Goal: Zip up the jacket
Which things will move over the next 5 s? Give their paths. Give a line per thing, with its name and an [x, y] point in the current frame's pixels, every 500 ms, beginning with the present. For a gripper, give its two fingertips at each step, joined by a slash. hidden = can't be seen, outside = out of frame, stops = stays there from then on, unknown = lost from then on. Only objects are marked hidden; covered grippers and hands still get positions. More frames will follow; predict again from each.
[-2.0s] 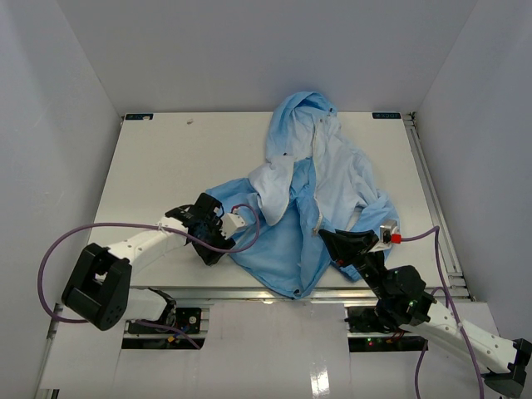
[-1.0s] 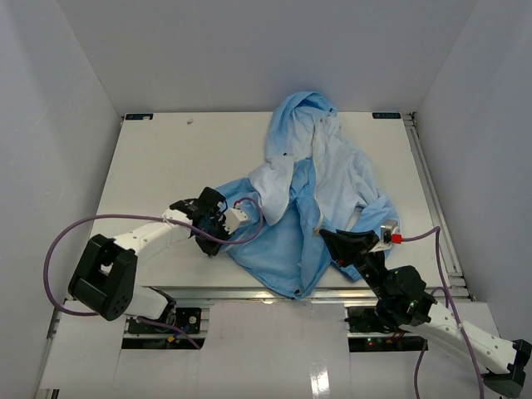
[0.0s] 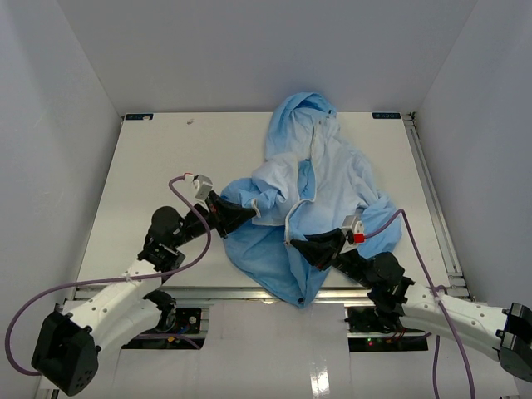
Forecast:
robot's left gripper: [255, 211]/[255, 211] [261, 223]/[261, 223] [261, 233]/[261, 233] [265, 235]/[265, 235] [268, 236]/[268, 236] [268, 230]/[268, 230] [266, 228]/[266, 228] [268, 231]/[268, 231] [268, 232]/[268, 232] [268, 231]/[268, 231] [269, 227]/[269, 227]
robot's right gripper: [291, 240]/[292, 237] [279, 236]/[281, 233] [278, 237]/[279, 234] [278, 237]/[279, 234] [278, 237]/[279, 233] [278, 237]/[279, 234] [279, 237]/[280, 234] [279, 235]/[280, 232] [280, 234]/[281, 231] [279, 232]/[280, 229] [278, 229]/[279, 226]

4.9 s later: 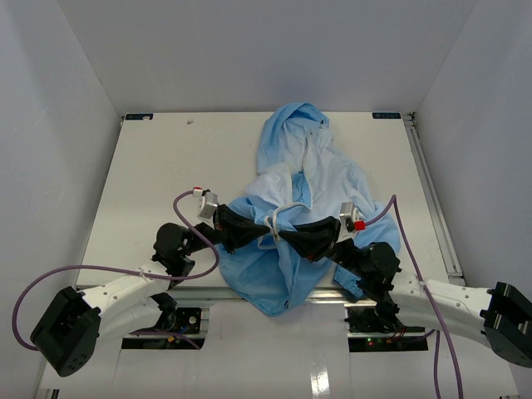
robot's left gripper: [269, 227]/[269, 227] [269, 231]/[269, 231] [272, 233]/[272, 233] [271, 229]/[271, 229] [272, 226]/[272, 226] [272, 228]/[272, 228] [273, 240]/[273, 240] stops
robot's right gripper: [279, 231]/[280, 227] [281, 226]/[282, 223] [282, 226]/[283, 223] [280, 226]/[282, 223] [283, 225]/[284, 222] [292, 227]/[294, 224] [285, 236]/[286, 233] [279, 249]/[280, 246] [279, 256]/[283, 250] [278, 263]/[284, 254] [274, 270]/[281, 255]

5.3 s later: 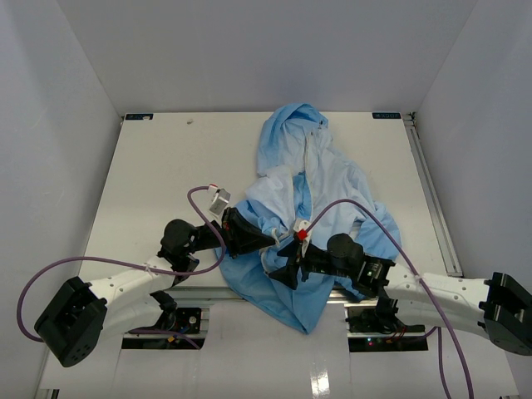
robot's left gripper: [275, 240]/[275, 240] [275, 239]/[275, 239] [275, 238]/[275, 238] [274, 236]/[274, 236] [266, 214]/[266, 214] [272, 222]/[272, 222] [274, 232]/[274, 232] [275, 238]/[275, 238] stops
robot's right gripper: [268, 275]/[276, 255] [267, 269]/[276, 254] [266, 274]/[277, 255] [270, 263]/[271, 262] [277, 252]/[278, 251] [289, 244]/[290, 243] [289, 244]/[289, 243] [288, 247]/[288, 246] stops

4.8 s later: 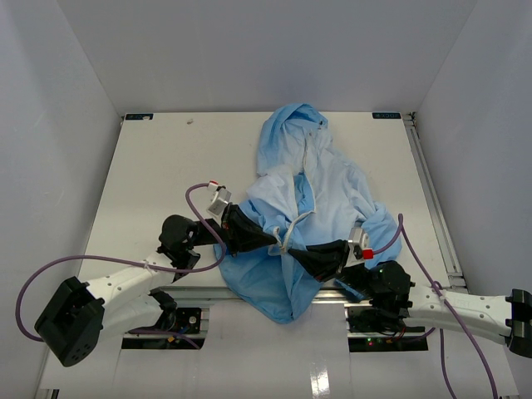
robot's right gripper: [288, 249]/[289, 247] [288, 250]/[289, 248] [289, 250]/[289, 248] [288, 248]/[289, 247] [288, 247]/[289, 245] [289, 244]/[290, 243] [290, 241]/[291, 240] [289, 239]/[290, 238] stops

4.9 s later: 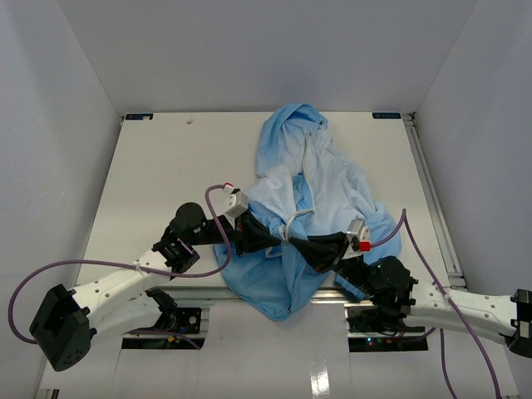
robot's left gripper: [281, 240]/[281, 241] [282, 240]/[282, 241] [281, 237]/[281, 238] [284, 237]/[285, 238] [284, 241]/[284, 242] [280, 262]/[280, 263] [280, 269]/[280, 270] stops
robot's right gripper: [290, 237]/[291, 236] [289, 236]/[290, 235] [290, 236]/[291, 235] [289, 233]/[290, 231] [287, 235]/[288, 234] [289, 252]/[292, 249] [291, 253]/[304, 244] [293, 220]/[317, 209] [285, 261]/[301, 240] [290, 290]/[296, 275] [287, 288]/[292, 276]

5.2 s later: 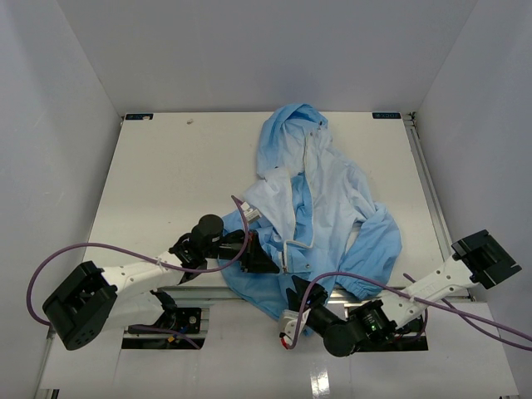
robot's right gripper: [286, 289]/[291, 277] [284, 286]/[289, 276] [284, 284]/[289, 273] [285, 285]/[289, 273] [283, 283]/[286, 272] [282, 279]/[284, 274] [283, 276]/[283, 276] [284, 274]/[284, 274] [285, 269]/[285, 269] [284, 267]/[285, 266] [281, 271]/[283, 268]

